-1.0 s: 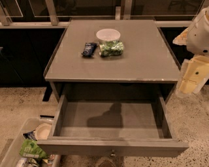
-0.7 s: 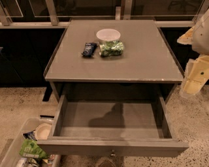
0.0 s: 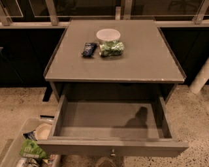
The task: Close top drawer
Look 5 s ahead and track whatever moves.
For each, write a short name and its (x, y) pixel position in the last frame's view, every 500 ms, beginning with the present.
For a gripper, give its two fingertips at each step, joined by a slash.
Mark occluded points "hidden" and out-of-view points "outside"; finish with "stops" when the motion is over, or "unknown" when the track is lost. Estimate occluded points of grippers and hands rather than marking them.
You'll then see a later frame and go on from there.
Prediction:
gray wooden drawer: (112, 118) (112, 118) (112, 118) (112, 118) (112, 118) (112, 118) (112, 118) (112, 118) (112, 118) (112, 111) (112, 108)
robot gripper with yellow fingers: outside outside outside outside outside (201, 144)/(206, 166) (196, 146)/(200, 166) (188, 149)/(192, 166) (181, 151)/(184, 166) (180, 142)/(182, 166) (177, 130)/(177, 166)

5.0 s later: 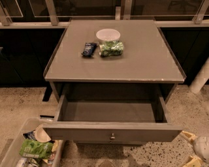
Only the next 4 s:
gray wooden drawer: (112, 108) (112, 108) (112, 108) (112, 108) (112, 107) (112, 104) (112, 97) (112, 92) (112, 88)
robot gripper with yellow fingers: (177, 130)/(177, 166) (179, 133)/(180, 166) (186, 143)/(189, 166) (172, 141)/(176, 166) (165, 135)/(170, 166) (162, 126)/(168, 166) (160, 116)/(167, 160) (157, 110)/(164, 151) (155, 106)/(160, 145)

